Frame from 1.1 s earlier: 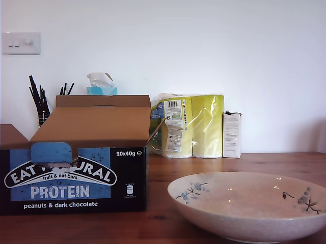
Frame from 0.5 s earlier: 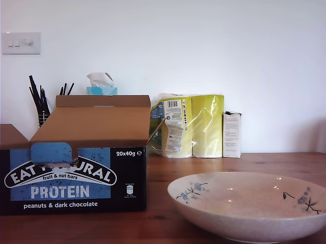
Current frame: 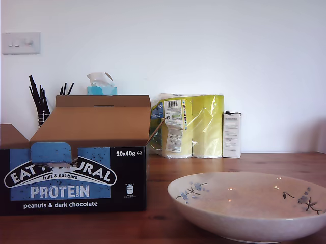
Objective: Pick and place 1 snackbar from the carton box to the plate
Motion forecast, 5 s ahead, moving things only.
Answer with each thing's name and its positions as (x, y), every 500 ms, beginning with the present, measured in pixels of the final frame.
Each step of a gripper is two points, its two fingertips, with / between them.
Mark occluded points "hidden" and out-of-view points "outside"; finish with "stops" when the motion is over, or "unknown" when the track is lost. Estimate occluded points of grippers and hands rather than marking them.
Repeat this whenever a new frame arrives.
blue wrapped snack bar: hidden hidden hidden hidden hidden hidden hidden (66, 77) (145, 49) (223, 110) (246, 162)
left gripper: outside (46, 72)/(52, 68) (69, 113)/(85, 110) (54, 142)/(88, 141) (44, 161)/(78, 161) (45, 167)/(74, 167) (49, 148)/(73, 148) (53, 80)/(76, 82) (130, 51)/(154, 44) (207, 112)/(236, 108) (228, 158)/(259, 158)
right gripper: outside outside (316, 37)/(320, 41) (297, 39)/(306, 45) (290, 34)/(299, 41) (292, 31)/(300, 37) (295, 21)/(304, 27) outside outside outside outside

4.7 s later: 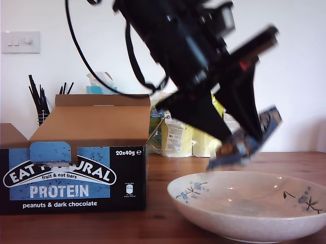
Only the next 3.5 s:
blue wrapped snack bar: (246, 140) (247, 171) (248, 202) stops
left gripper: (229, 141)/(260, 140) (227, 165)/(259, 166) (226, 189)/(259, 192) (166, 123)/(186, 123) (107, 56)/(114, 53) outside outside outside

